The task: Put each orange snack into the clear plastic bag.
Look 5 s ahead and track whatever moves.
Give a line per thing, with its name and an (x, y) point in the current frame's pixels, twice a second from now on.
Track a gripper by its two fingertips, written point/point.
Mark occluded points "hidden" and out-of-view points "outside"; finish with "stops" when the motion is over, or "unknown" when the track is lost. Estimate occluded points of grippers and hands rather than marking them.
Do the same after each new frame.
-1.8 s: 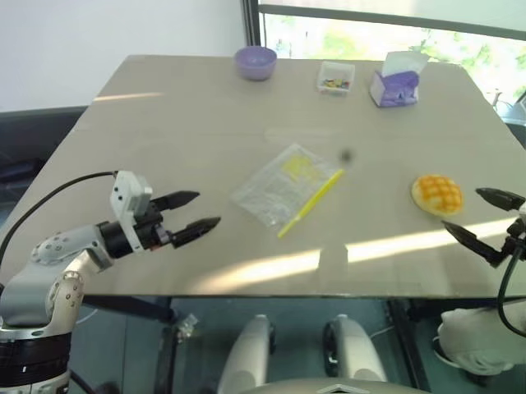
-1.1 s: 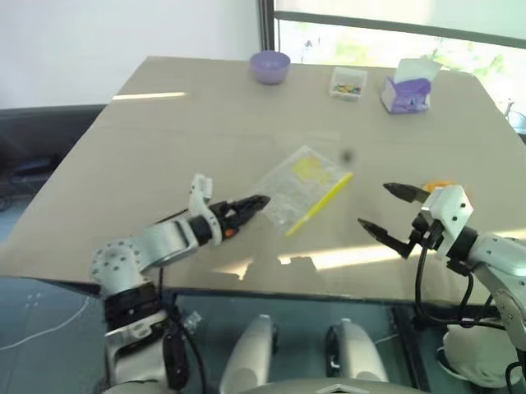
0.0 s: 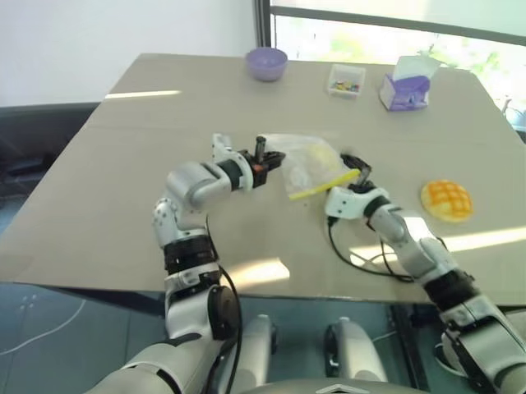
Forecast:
clear plastic bag with yellow zipper: (310, 163) (297, 159) (297, 155) (303, 154) (306, 153) stops
round orange bun: (446, 201) (449, 198) (451, 193) (451, 191) (451, 191) (450, 190) (449, 191) (448, 192) (447, 192) (445, 198) (444, 204)
left gripper: (284, 154)/(285, 157) (262, 150)/(264, 153) (255, 155)/(264, 166) (273, 167)/(285, 184) (292, 173)/(302, 186) (298, 176)/(302, 182) (296, 176)/(299, 179) (293, 174)/(295, 177) (290, 172)/(293, 175) (291, 172)/(293, 174) (285, 171)/(287, 174)
right gripper: (341, 155)/(334, 177) (335, 151)/(331, 160) (339, 146)/(336, 150) (343, 142)/(339, 147) (342, 141)/(339, 145) (336, 141)/(333, 144) (335, 141)/(332, 144) (335, 141)/(332, 145) (334, 142)/(331, 146) (332, 142)/(329, 147) (338, 139)/(330, 149)

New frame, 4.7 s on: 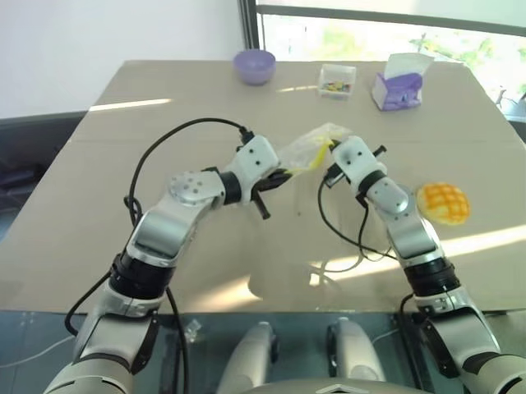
clear plastic bag with yellow zipper: (311, 149) (307, 154) (308, 159) (308, 167) (307, 166) (307, 164) (308, 165) (306, 168) (309, 170) (311, 172) (313, 174)
left gripper: (290, 172)/(293, 174) (282, 171)/(284, 173) (272, 172)/(275, 175) (275, 179)/(276, 181) (278, 177)/(280, 181) (281, 180)/(283, 183) (282, 185)/(285, 188) (283, 190)/(285, 194) stops
right gripper: (333, 140)/(330, 145) (342, 138)/(331, 152) (355, 154)/(340, 172) (329, 172)/(326, 175) (307, 172)/(304, 175) (307, 173)/(304, 176) (307, 173)/(305, 176) (309, 177)/(307, 180) (315, 180)/(313, 184) (317, 182)/(316, 186) (320, 185)/(318, 188)

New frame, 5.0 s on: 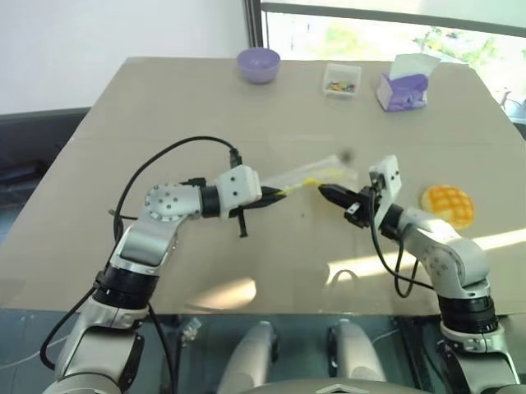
clear plastic bag with yellow zipper: (313, 174) (317, 177) (322, 185) (321, 183) (317, 178) (316, 173) (314, 166) (316, 163) stops
left gripper: (284, 192)/(287, 195) (284, 191)/(287, 195) (283, 190)/(286, 193) (282, 188)/(284, 191) (282, 186)/(284, 189) (283, 185)/(285, 189) (284, 186)/(287, 190) (283, 182)/(287, 186) (282, 174)/(285, 178) stops
right gripper: (320, 185)/(318, 188) (322, 190)/(320, 193) (329, 204)/(327, 208) (332, 200)/(330, 203) (324, 190)/(322, 193) (320, 183)/(318, 186) (313, 173)/(311, 175) (317, 174)/(313, 178) (330, 180)/(324, 185) (342, 174)/(329, 186) (341, 146)/(328, 162)

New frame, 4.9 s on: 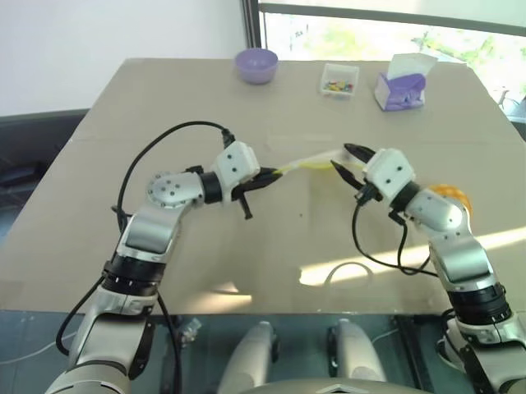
clear plastic bag with yellow zipper: (321, 161) (318, 161) (315, 167) (314, 169) (317, 170) (323, 175) (326, 176) (323, 171) (319, 166) (316, 160) (313, 164)
left gripper: (280, 171)/(283, 174) (283, 178)/(285, 181) (285, 181)/(287, 184) (286, 181)/(288, 185) (286, 182)/(289, 186) (287, 183)/(289, 187) (286, 180)/(289, 183) (285, 174)/(287, 178) (283, 169)/(285, 172) (283, 170)/(285, 173) (285, 179)/(287, 183)
right gripper: (344, 144)/(330, 160) (331, 150)/(321, 168) (331, 163)/(321, 180) (333, 161)/(323, 177) (343, 157)/(335, 176) (362, 159)/(356, 180) (370, 161)/(364, 183) (354, 167)/(349, 182) (338, 172)/(334, 180) (329, 172)/(325, 175) (327, 170)/(323, 173)

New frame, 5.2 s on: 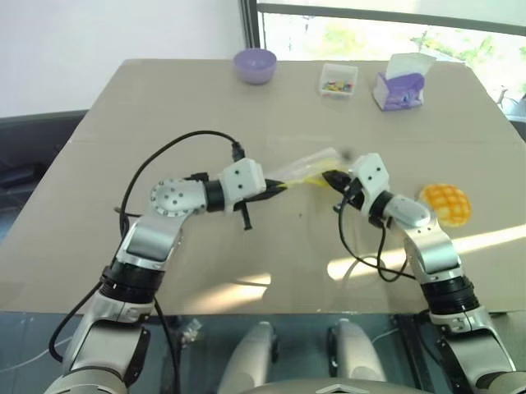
clear plastic bag with yellow zipper: (312, 168) (303, 167) (304, 164) (312, 154) (312, 153) (314, 154) (313, 154) (304, 155) (316, 159) (305, 158) (290, 153)
round orange bun: (445, 205) (445, 205) (443, 204) (445, 204) (444, 205) (437, 198) (364, 169) (345, 173) (357, 178) (346, 180) (334, 176)
left gripper: (285, 183)/(288, 187) (290, 185)/(293, 188) (281, 175)/(284, 178) (277, 163)/(280, 167) (279, 160)/(281, 163) (279, 160)/(282, 163) (282, 159)/(286, 163) (286, 159)/(290, 163) (285, 159)/(288, 163) (291, 170)/(293, 175) (294, 187)/(296, 191)
right gripper: (325, 171)/(321, 174) (335, 165)/(328, 174) (339, 156)/(317, 183) (370, 145)/(339, 173) (455, 197)/(428, 202) (448, 192)/(427, 197) (373, 162)/(356, 170) (353, 167)/(338, 175) (365, 171)/(349, 178) (353, 173)/(336, 180) (341, 168)/(325, 176)

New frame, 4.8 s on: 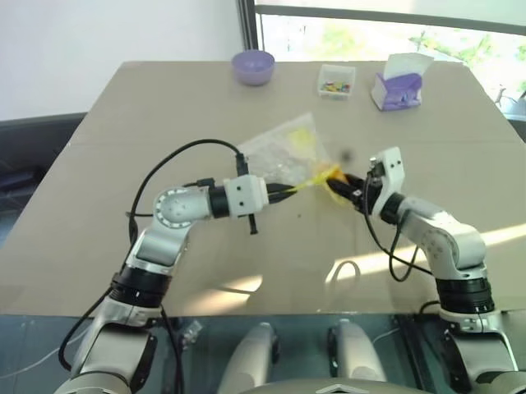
clear plastic bag with yellow zipper: (288, 154) (293, 151) (298, 144) (301, 161) (299, 166) (307, 164) (316, 163) (317, 159) (316, 158) (314, 156) (291, 149)
round orange bun: (335, 183) (331, 166) (330, 148) (333, 171) (326, 175) (329, 173) (332, 172) (329, 170) (326, 170) (328, 169) (301, 171)
left gripper: (296, 187)/(298, 191) (291, 188)/(293, 192) (288, 188)/(290, 192) (303, 173)/(305, 177) (299, 181)/(301, 185) (294, 169)/(296, 173) (290, 157)/(292, 161) (286, 147)/(289, 150) (287, 145)/(289, 149) (288, 143)/(290, 146) (280, 128)/(284, 132)
right gripper: (342, 174)/(326, 181) (339, 159)/(324, 169) (338, 144)/(323, 156) (339, 167)/(331, 182) (338, 172)/(323, 179) (346, 165)/(328, 180) (354, 158)/(334, 180) (370, 162)/(347, 193) (366, 163)/(344, 194) (356, 172)/(348, 183) (384, 155)/(381, 161)

